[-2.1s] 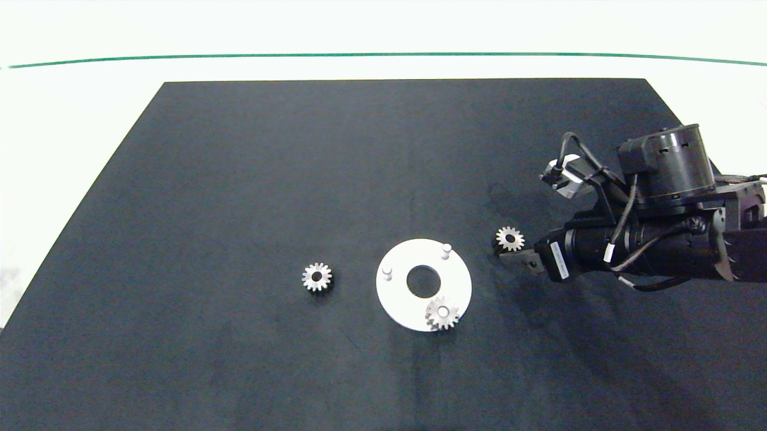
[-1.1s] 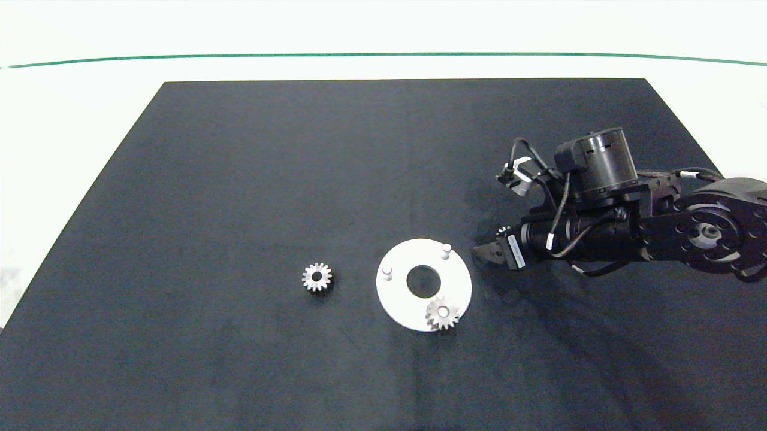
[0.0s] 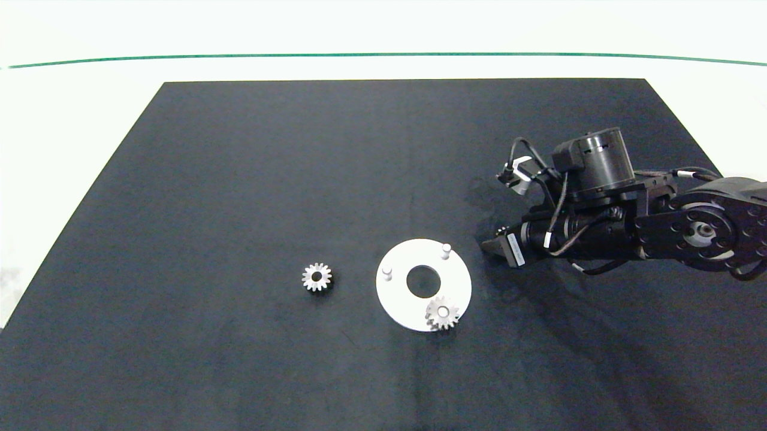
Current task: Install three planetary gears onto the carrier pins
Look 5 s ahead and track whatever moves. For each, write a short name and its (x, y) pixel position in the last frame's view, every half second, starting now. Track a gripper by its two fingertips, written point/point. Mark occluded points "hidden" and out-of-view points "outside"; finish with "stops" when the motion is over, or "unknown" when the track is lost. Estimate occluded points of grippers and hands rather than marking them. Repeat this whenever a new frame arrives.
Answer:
small silver gear: (508, 238) (508, 238) (508, 239) (508, 240) (509, 238) (496, 221) (476, 223) (466, 231) (456, 240) (451, 244) (448, 248)
robot's right gripper: (487, 242)/(509, 231) (492, 240)/(506, 233) (495, 239)/(503, 235) (499, 238)/(500, 238) (502, 235)/(502, 235) (488, 215)/(488, 215) (466, 220)/(466, 220) (453, 234)/(453, 234) (448, 237)/(448, 237) (444, 238)/(444, 238) (417, 255)/(465, 221)

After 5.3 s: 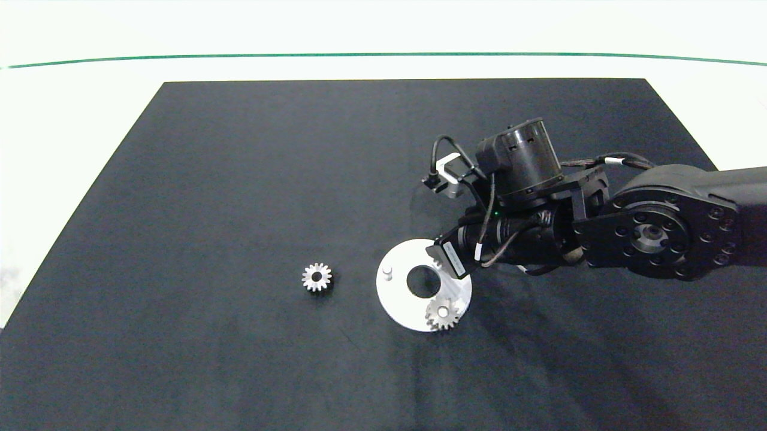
robot's left gripper: outside outside outside/(21, 413) (110, 312)/(184, 362) (231, 286)/(288, 341) (278, 255)/(333, 300) (294, 258)/(346, 299) (297, 255)/(344, 293) (295, 255)/(334, 286) (293, 261)/(324, 285) (297, 267)/(320, 285)
robot's right gripper: (418, 254)/(466, 221) (436, 250)/(488, 213) (650, 284)/(718, 228) outside stops

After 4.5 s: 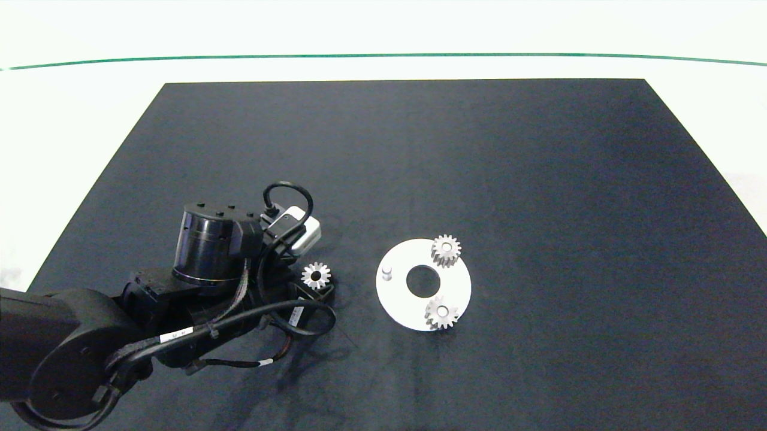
small silver gear: (316, 277) (312, 276) (310, 274) (309, 273) (311, 273) (313, 275) (340, 268) (362, 263) (376, 265) (392, 266) (391, 268)
robot's left gripper: (293, 262)/(324, 286) (297, 267)/(320, 284) (300, 268)/(316, 280) (303, 272)/(311, 278) (307, 275)/(309, 276) (309, 278)/(309, 278) (339, 270)/(339, 270) (361, 262)/(361, 262) (373, 264)/(373, 264) (389, 266)/(389, 266) (386, 267)/(386, 267)

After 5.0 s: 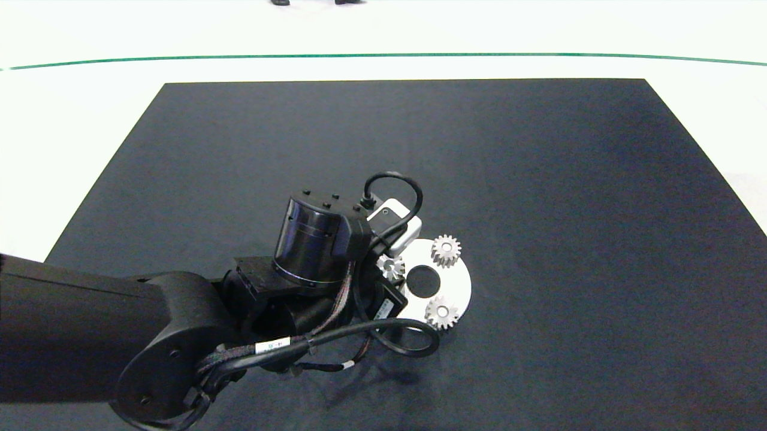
robot's left gripper: (386, 267)/(386, 267) (383, 268)/(383, 268) (384, 267)/(384, 267) (385, 260)/(385, 260) (383, 261)/(383, 261) (381, 261)/(381, 261) (380, 264)/(380, 264) (382, 265)/(382, 265) (360, 244)/(404, 285) (360, 240)/(410, 285) (334, 238)/(386, 288)

